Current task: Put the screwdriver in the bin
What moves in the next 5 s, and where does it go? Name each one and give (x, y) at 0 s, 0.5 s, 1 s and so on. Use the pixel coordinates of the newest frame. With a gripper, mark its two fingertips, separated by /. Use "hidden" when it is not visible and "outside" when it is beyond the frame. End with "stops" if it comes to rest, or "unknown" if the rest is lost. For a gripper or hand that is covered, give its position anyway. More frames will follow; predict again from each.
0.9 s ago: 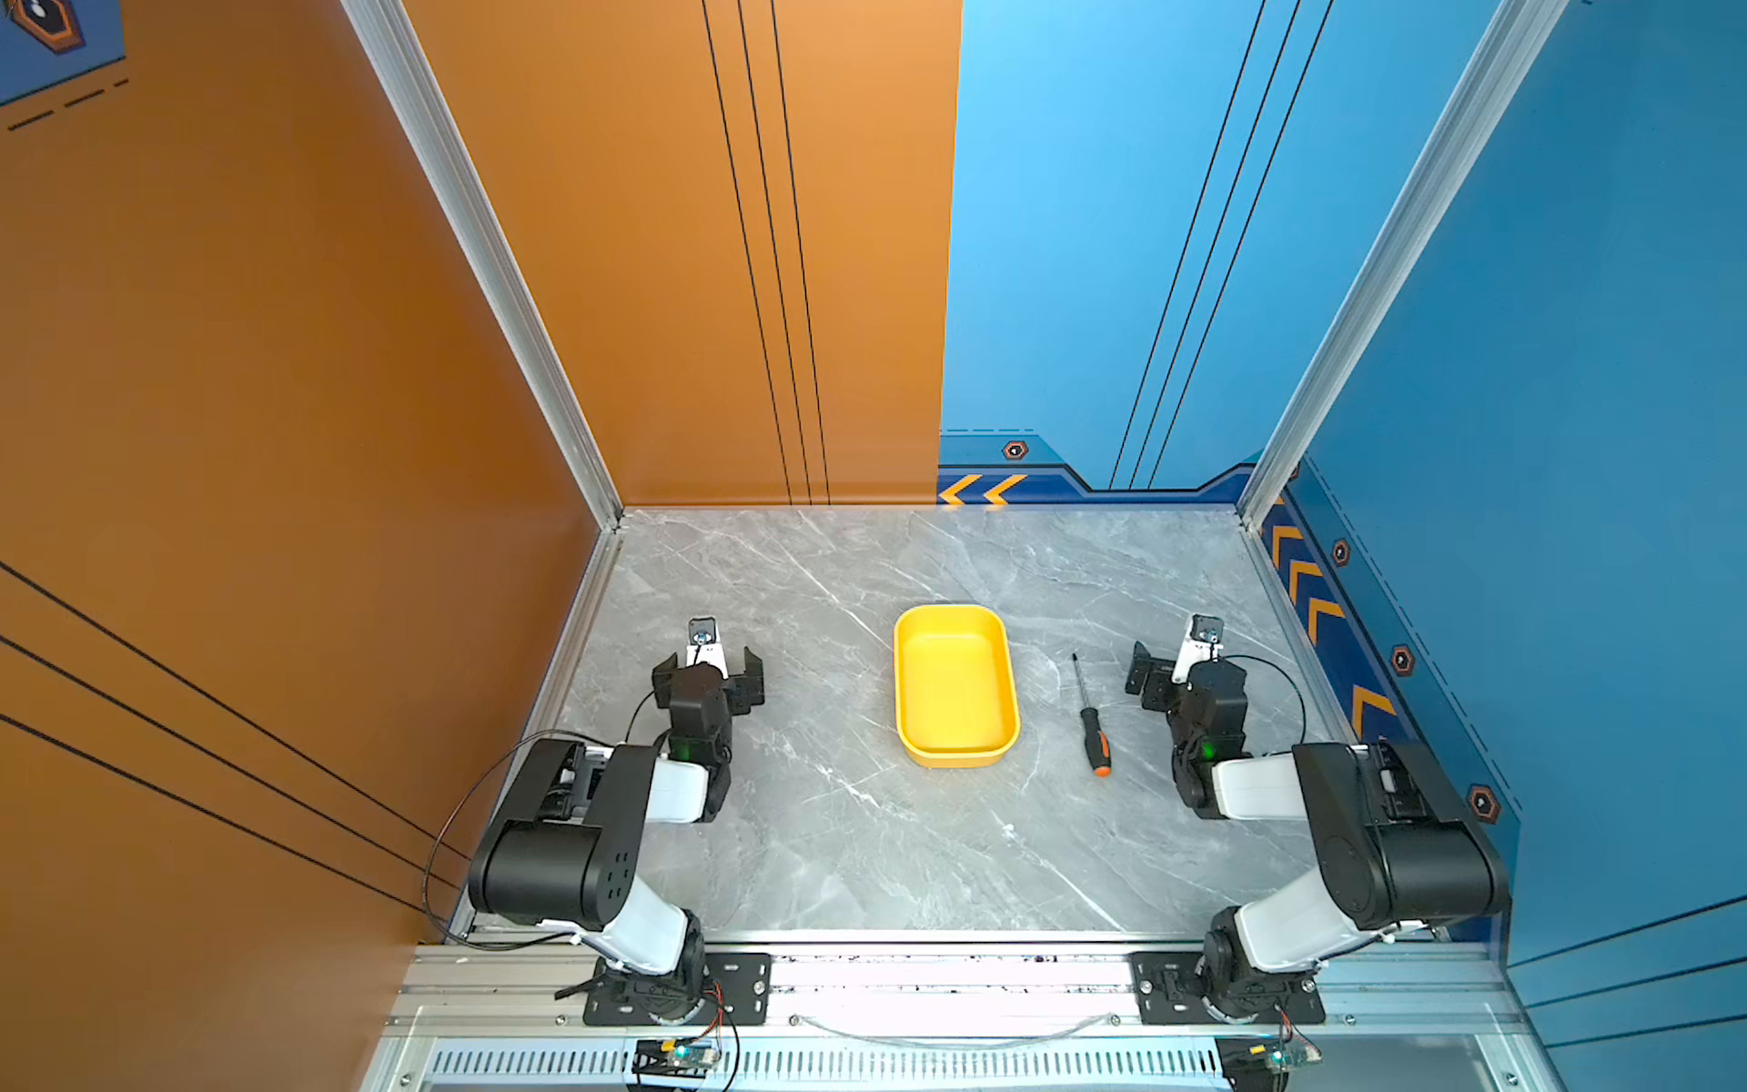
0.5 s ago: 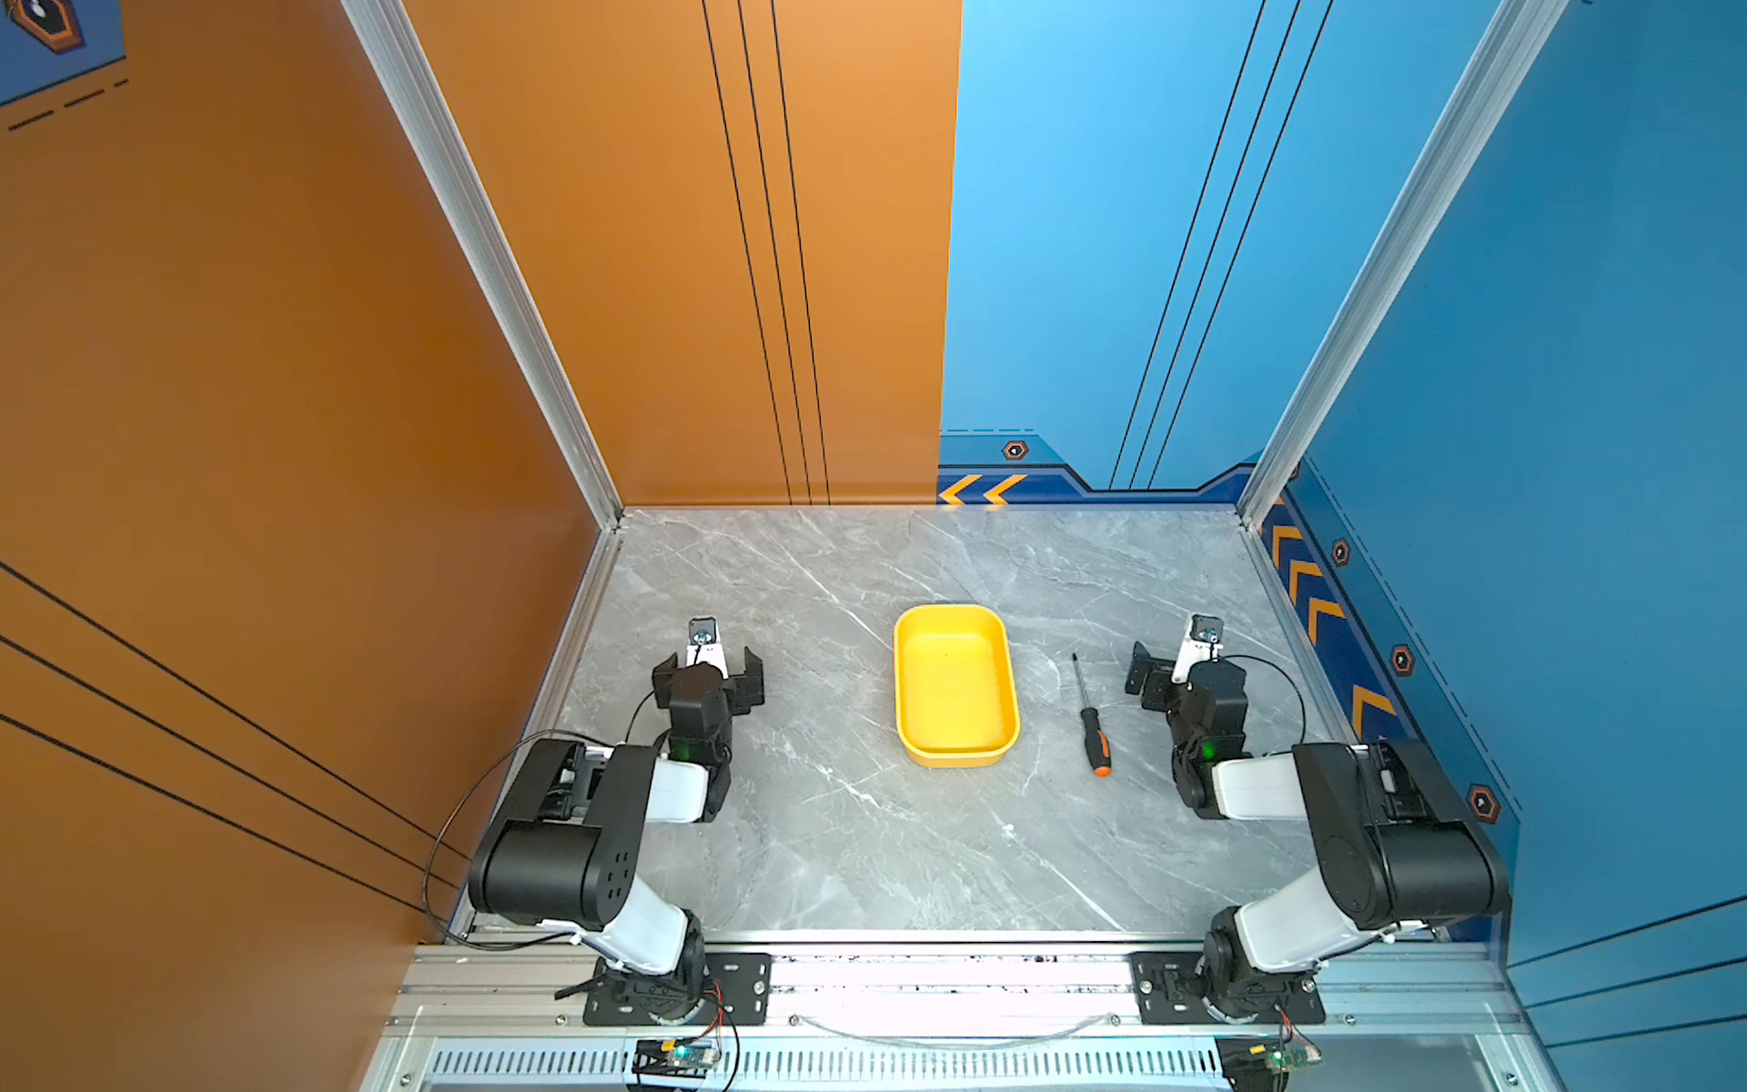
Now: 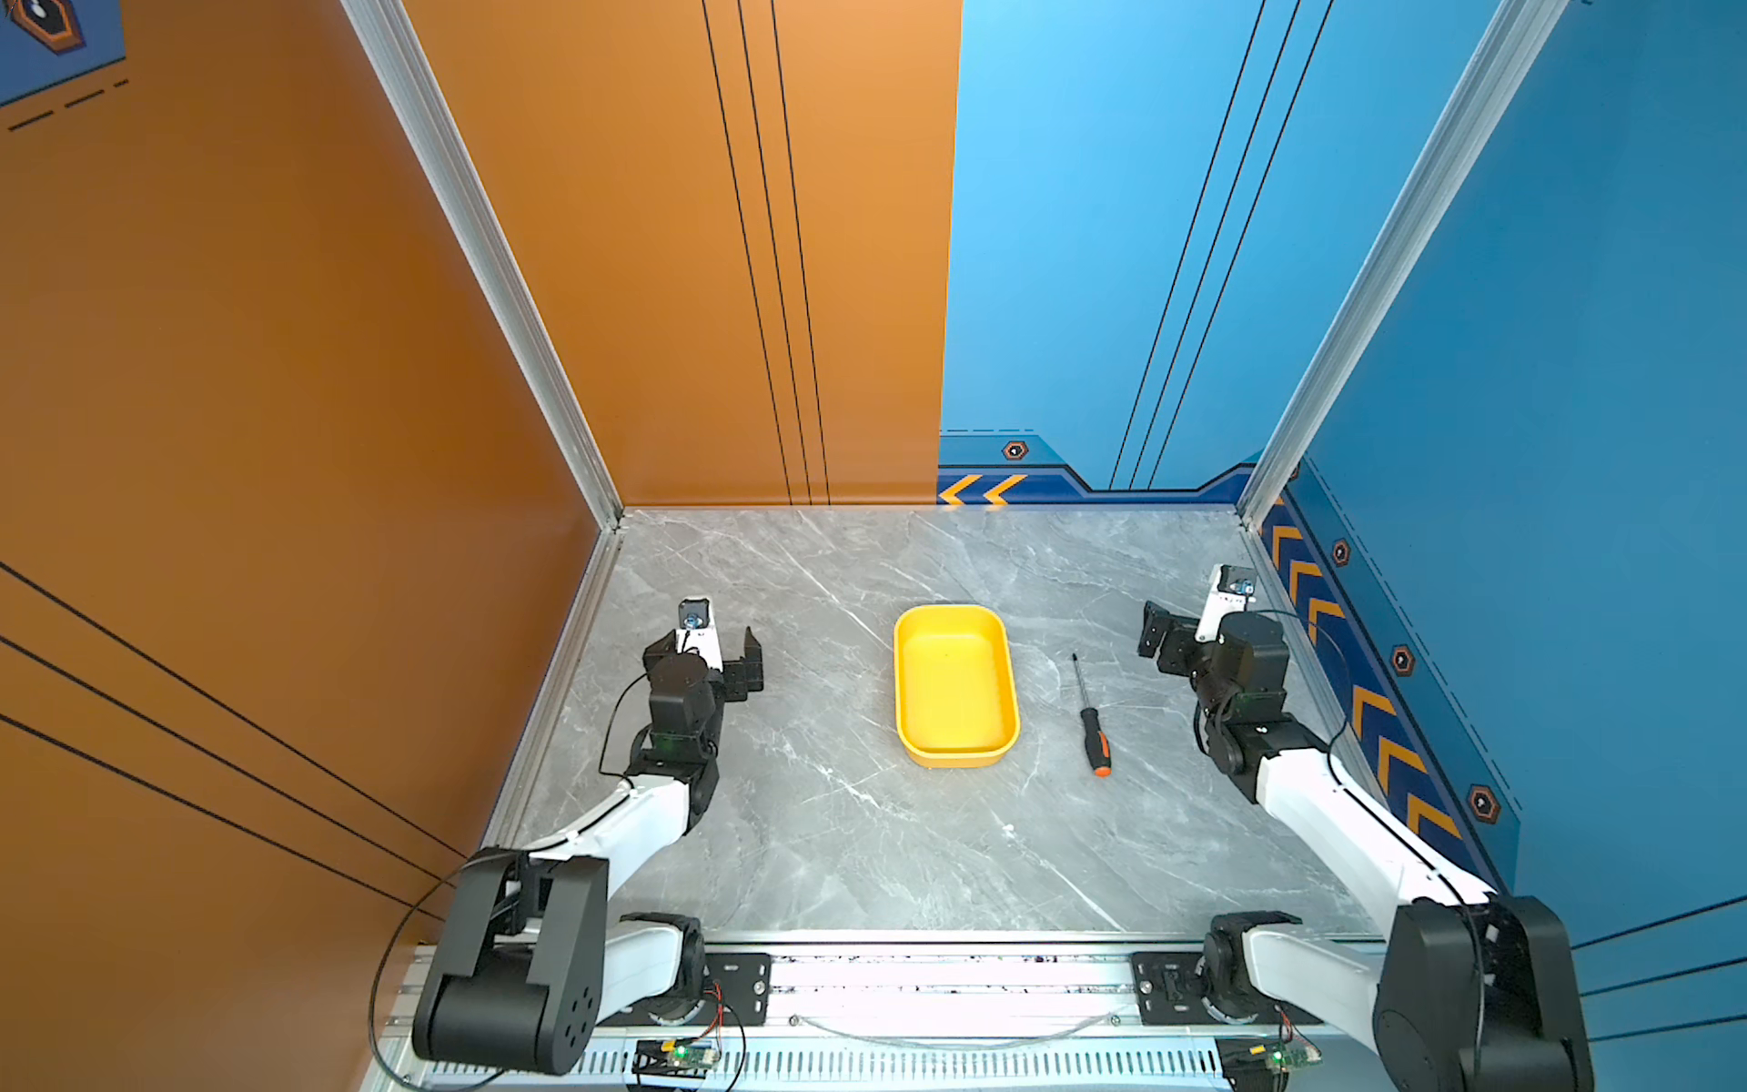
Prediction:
black and orange screwdriver: (1092, 718) (1092, 718) (1092, 718) (1091, 717) (1088, 712) (1084, 693) (1029, 617) (956, 647) hidden hidden hidden
left gripper: (666, 636)/(751, 628) (753, 663)/(800, 650) (798, 686)/(814, 658) (809, 691)/(823, 659) stops
right gripper: (1149, 601)/(1237, 617) (1084, 713)/(1122, 696) (1065, 743)/(1108, 737) (1074, 743)/(1110, 738) (1080, 739)/(1104, 737) (1073, 723)/(1097, 721) (1016, 655)/(1043, 655) (942, 685)/(969, 685) (942, 704)/(967, 704) (943, 717)/(966, 717) (944, 721)/(966, 721)

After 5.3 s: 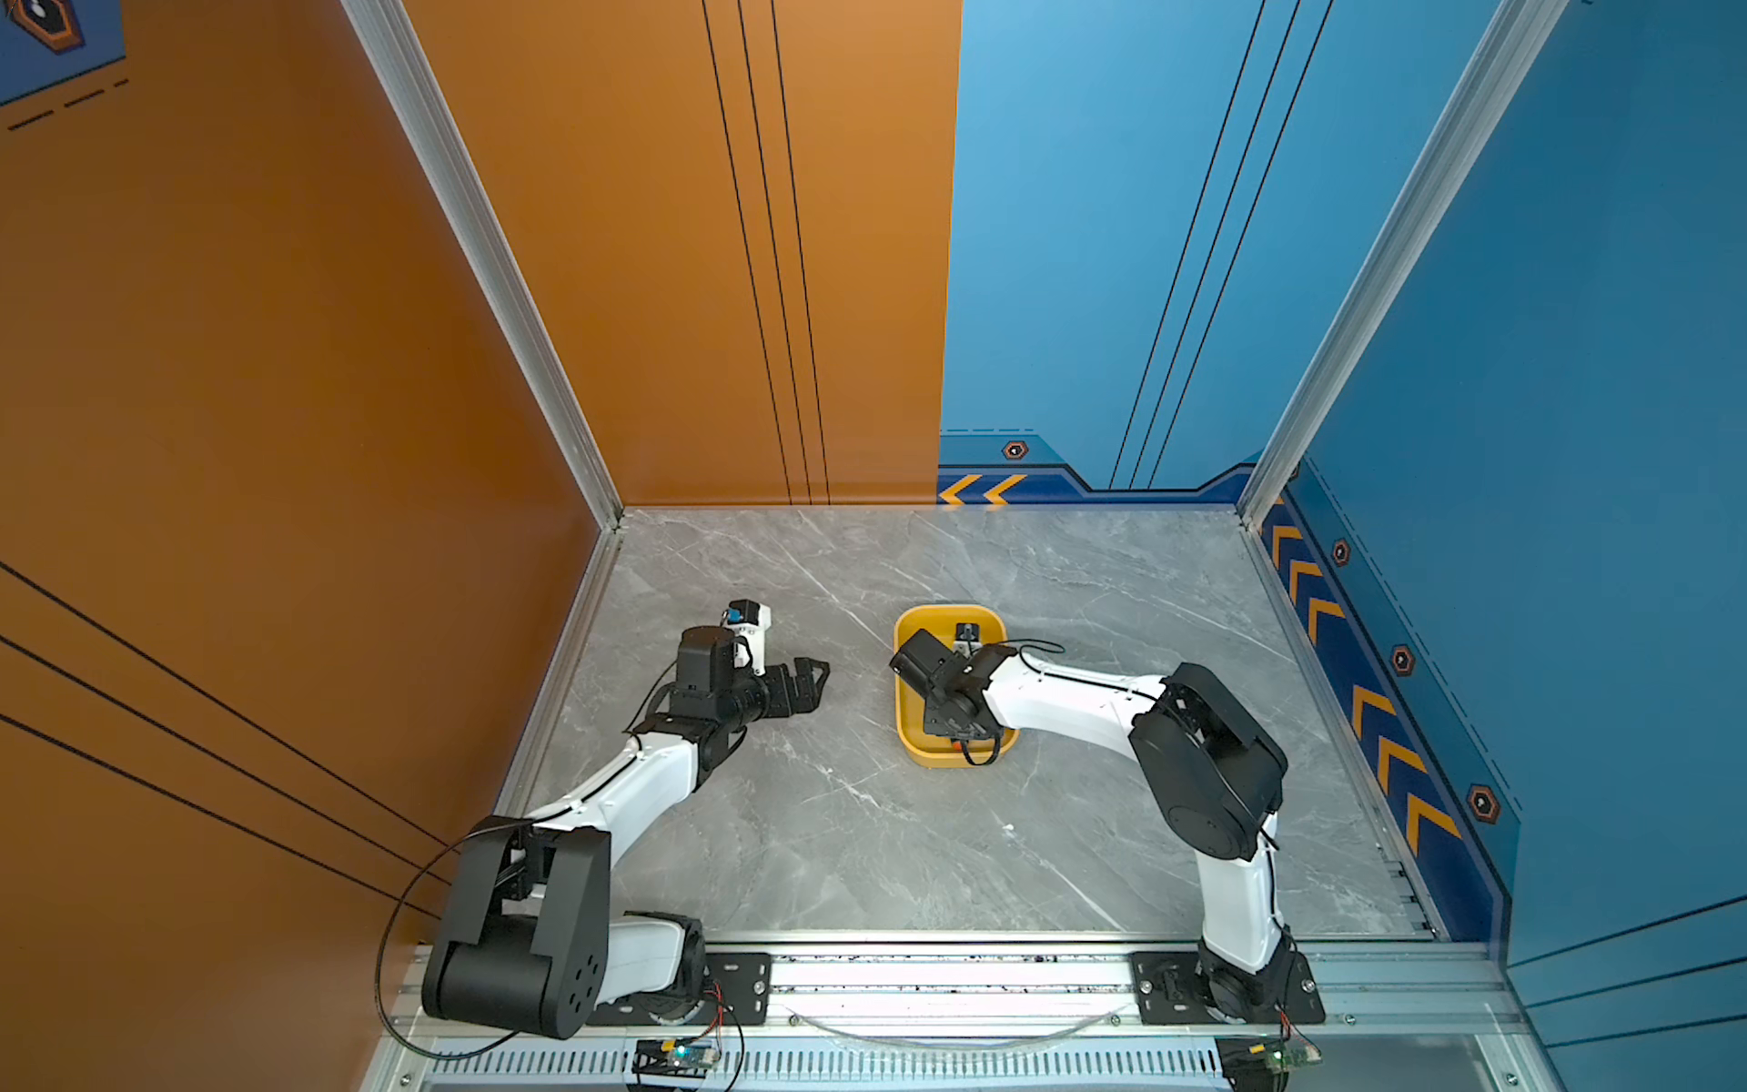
left gripper: (816, 693)/(830, 663) (816, 693)/(830, 663) (816, 693)/(830, 663) (816, 693)/(830, 663) (801, 684)/(820, 657) (738, 657)/(792, 644) (695, 639)/(775, 634) (687, 646)/(769, 640) (684, 660)/(767, 655) stops
right gripper: (944, 721)/(966, 721) (936, 721)/(974, 721) (936, 711)/(976, 711) (969, 691)/(1010, 690) (1080, 665)/(1132, 672) (1157, 672)/(1227, 692) (1181, 684)/(1256, 712) (1169, 674)/(1246, 699) (1145, 655)/(1227, 674) (1144, 643)/(1226, 661) (1138, 642)/(1222, 658)

